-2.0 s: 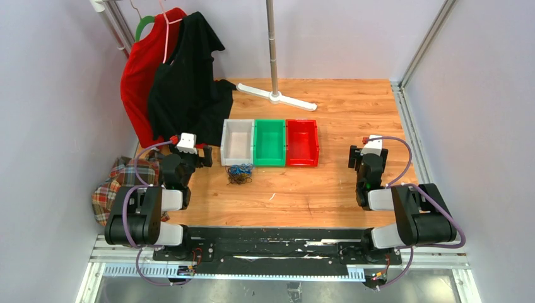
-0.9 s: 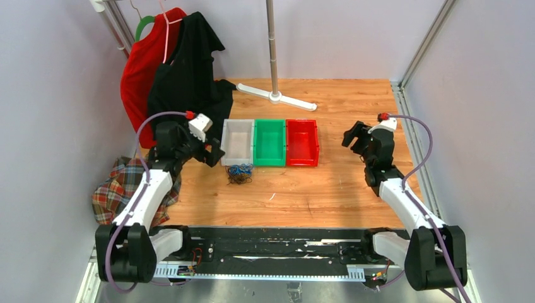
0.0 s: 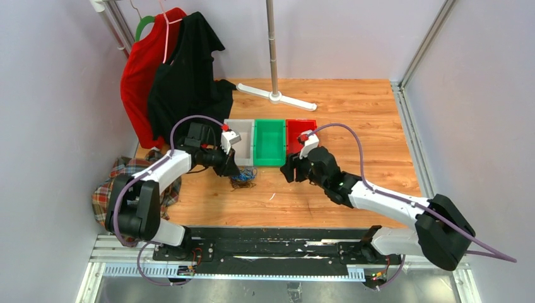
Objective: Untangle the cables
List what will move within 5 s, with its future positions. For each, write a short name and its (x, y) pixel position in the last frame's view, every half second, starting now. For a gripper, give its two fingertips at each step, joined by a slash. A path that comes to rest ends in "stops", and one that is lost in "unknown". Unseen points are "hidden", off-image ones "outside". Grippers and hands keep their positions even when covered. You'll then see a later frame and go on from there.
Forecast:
tangled cable bundle: (243, 177) (232, 186) (235, 187) (240, 189) (241, 190) (239, 190) (252, 198) (262, 201) (262, 200) (258, 197) (254, 195)
blue cable: (244, 175) (233, 182) (237, 181) (240, 178) (240, 172) (237, 166) (242, 163) (238, 174) (241, 191) stops
brown cable: (242, 181) (232, 189) (234, 189) (239, 191) (240, 192) (238, 192) (252, 200) (262, 203) (262, 201) (260, 198) (256, 197)
robot's left gripper: (240, 173)/(240, 173) (240, 175)/(240, 175) (240, 165)/(240, 165) (238, 157)/(238, 157) (236, 149)/(236, 149) (233, 140)/(233, 140) (229, 133)/(230, 133) (223, 140)/(223, 140) (220, 173)/(228, 181) (232, 175)/(239, 192) (239, 175)/(243, 190)
robot's right gripper: (281, 169)/(293, 164) (255, 176)/(268, 168) (243, 178)/(254, 168) (232, 174)/(241, 164) (232, 177)/(238, 171) (231, 177)/(237, 172) (245, 189)/(252, 184) (256, 192)/(262, 187) (254, 188)/(254, 188) (248, 186)/(249, 185) (244, 186)/(244, 185)

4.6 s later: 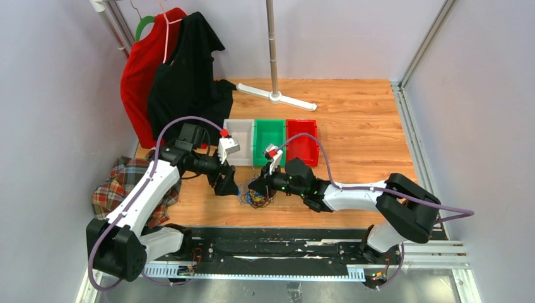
tangled cable bundle: (257, 197) (253, 195) (249, 194) (246, 194) (243, 192) (244, 187) (247, 196) (252, 195) (256, 193) stops
blue cable: (246, 198) (244, 192) (242, 189) (240, 187) (238, 185) (237, 183) (240, 181) (238, 161) (237, 141) (238, 144) (249, 144)
brown cable: (259, 198) (255, 196) (251, 196) (247, 196) (244, 194) (246, 188) (246, 197) (250, 195) (254, 193) stops
robot's left gripper: (234, 176)/(240, 192) (240, 175)/(244, 188) (242, 181)/(242, 182) (239, 182)/(239, 183) (239, 178)/(239, 178) (240, 174)/(240, 174) (241, 169)/(241, 169) (240, 159)/(240, 159) (235, 132)/(235, 132) (233, 131)/(233, 131) (257, 141)/(257, 141)
robot's right gripper: (248, 186)/(249, 186) (242, 185)/(243, 184) (242, 184)/(242, 184) (244, 190)/(251, 182) (239, 181)/(246, 173) (235, 179)/(241, 173) (235, 184)/(241, 179) (239, 187)/(244, 183) (252, 195)/(258, 191) (253, 188)/(264, 178) (289, 152)/(305, 148)

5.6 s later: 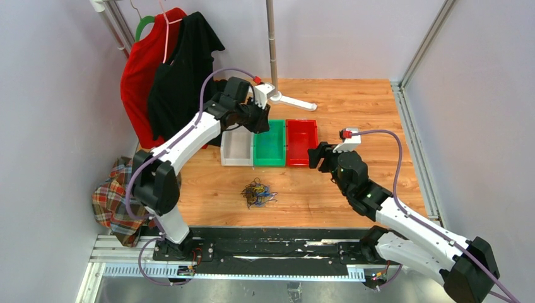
brown cable: (255, 193) (255, 193) (255, 193) (255, 192) (257, 191) (258, 189) (258, 189) (257, 189) (256, 185) (254, 182) (253, 182)
robot's left gripper: (266, 127)/(269, 129) (257, 120)/(268, 130) (249, 174)/(255, 184) (248, 186)/(250, 197) (244, 189)/(246, 196) (247, 188)/(247, 188) (246, 184)/(249, 195) (252, 189)/(252, 189) (248, 178)/(248, 179) stops
robot's right gripper: (310, 149)/(326, 149) (306, 151)/(322, 151) (294, 161)/(307, 159) (287, 166)/(297, 163) (277, 175)/(286, 171) (266, 181)/(277, 174) (259, 186)/(268, 180) (265, 189)/(267, 188) (273, 190)/(274, 190) (265, 180)/(275, 171) (250, 178)/(260, 168)

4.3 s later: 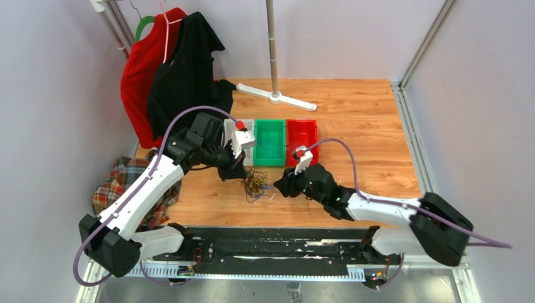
tangled cable bundle: (256, 184) (255, 184) (254, 184) (258, 188) (265, 192) (255, 194) (252, 196) (253, 197) (258, 207) (251, 212) (234, 201)
brown cable: (254, 182) (253, 182) (252, 182) (255, 182) (259, 182) (252, 184) (248, 185) (250, 186) (250, 175) (233, 153) (233, 136)
robot's left gripper: (247, 176)/(247, 176) (248, 179)/(248, 179) (250, 179)/(250, 179) (252, 178)/(252, 178) (247, 165)/(247, 165) (242, 163)/(242, 163) (242, 164)/(242, 164) (243, 164)/(243, 164) (241, 145)/(241, 145) (222, 110)/(222, 110) (212, 88)/(212, 88)
robot's right gripper: (274, 184)/(281, 180) (253, 177)/(263, 167) (247, 172)/(258, 162) (255, 178)/(262, 173) (277, 189)/(281, 187) (267, 169)/(279, 162) (247, 175)/(258, 164) (239, 176)/(249, 166) (253, 190)/(260, 184) (266, 197)/(274, 192) (266, 191)/(277, 184)

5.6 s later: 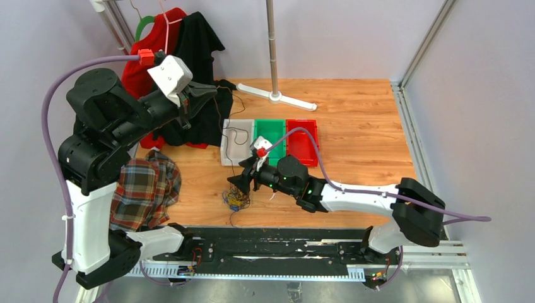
tangled cable bundle: (236, 199) (239, 201) (243, 203) (256, 206) (273, 208) stops
brown cable: (233, 132) (225, 122) (216, 111) (172, 88) (134, 76) (207, 102) (245, 112) (242, 105) (235, 107) (232, 103) (229, 98)
robot's left gripper: (217, 89)/(217, 89) (215, 79)/(215, 79) (188, 63)/(188, 63) (92, 30)/(92, 30) (65, 3)/(65, 3) (200, 64)/(200, 64) (230, 74)/(230, 74) (218, 51)/(218, 51) (219, 62)/(219, 62) (221, 72)/(221, 72) (225, 78)/(225, 78)
robot's right gripper: (228, 178)/(237, 164) (215, 177)/(220, 172) (239, 192)/(242, 189) (261, 196)/(263, 194) (279, 200)/(281, 198) (262, 175)/(274, 167) (275, 168)/(288, 161) (277, 169)/(290, 163) (281, 173)/(292, 168) stops

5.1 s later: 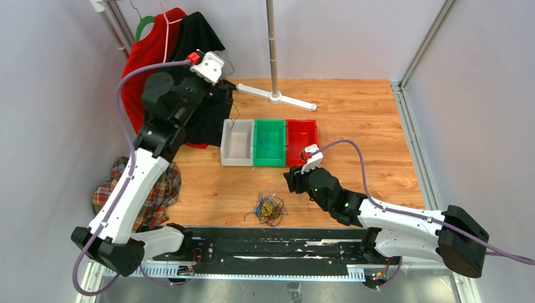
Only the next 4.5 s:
brown cable: (228, 97) (213, 89) (229, 100) (236, 123) (239, 136) (241, 141) stops
robot's left gripper: (214, 59)/(214, 59) (199, 42)/(199, 42) (212, 59)/(212, 59) (224, 91)/(224, 91) (232, 112)/(232, 112) (237, 124)/(237, 124) (240, 133)/(243, 135) (236, 110)/(249, 127) (251, 176)/(255, 193) (264, 184)/(268, 194)
robot's right gripper: (285, 173)/(295, 169) (286, 173)/(295, 169) (287, 173)/(296, 169) (289, 172)/(297, 169) (289, 172)/(296, 169) (291, 173)/(298, 170) (293, 173)/(300, 170) (292, 172)/(299, 169) (295, 171)/(302, 169) (297, 173)/(303, 171)

